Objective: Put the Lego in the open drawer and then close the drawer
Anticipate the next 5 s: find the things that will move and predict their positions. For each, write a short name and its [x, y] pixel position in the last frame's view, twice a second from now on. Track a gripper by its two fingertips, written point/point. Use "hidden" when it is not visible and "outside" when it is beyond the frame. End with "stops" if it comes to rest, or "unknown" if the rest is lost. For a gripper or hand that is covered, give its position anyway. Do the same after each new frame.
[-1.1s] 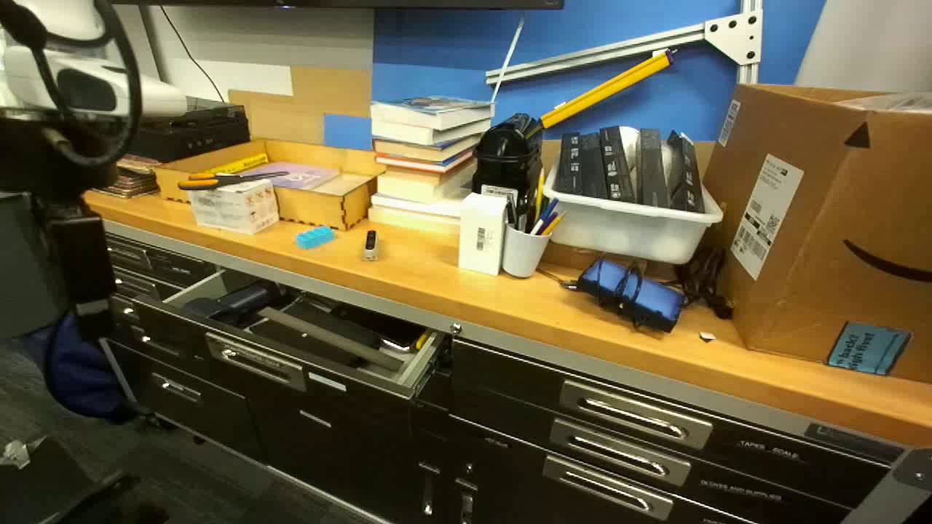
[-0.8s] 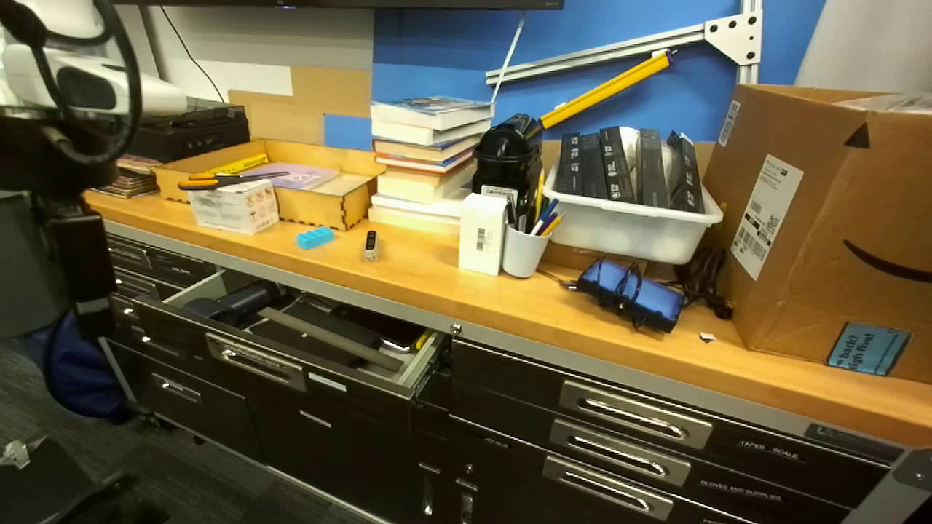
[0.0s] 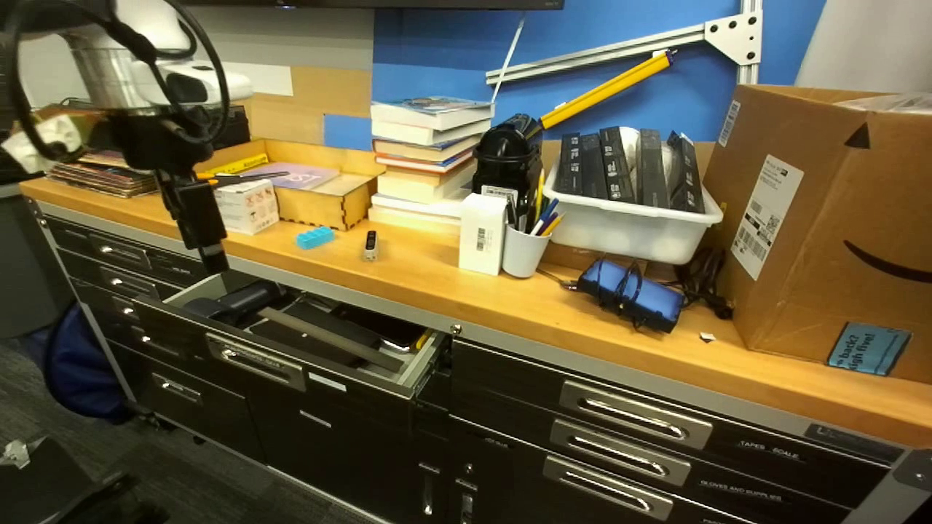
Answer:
blue Lego brick: [315, 237] [315, 237] [315, 237] [315, 237] [315, 237] [311, 240] [299, 246] [283, 271] [274, 308] [282, 325] [282, 325]
gripper: [219, 271]/[199, 249] [278, 244]/[262, 224] [290, 243]/[279, 222] [305, 245]/[291, 227] [313, 243]/[293, 227] [320, 246]/[309, 238] [311, 249]/[303, 243] [282, 273]/[274, 268] [277, 316]/[271, 311] [281, 322]/[273, 311] [263, 330]/[247, 316]

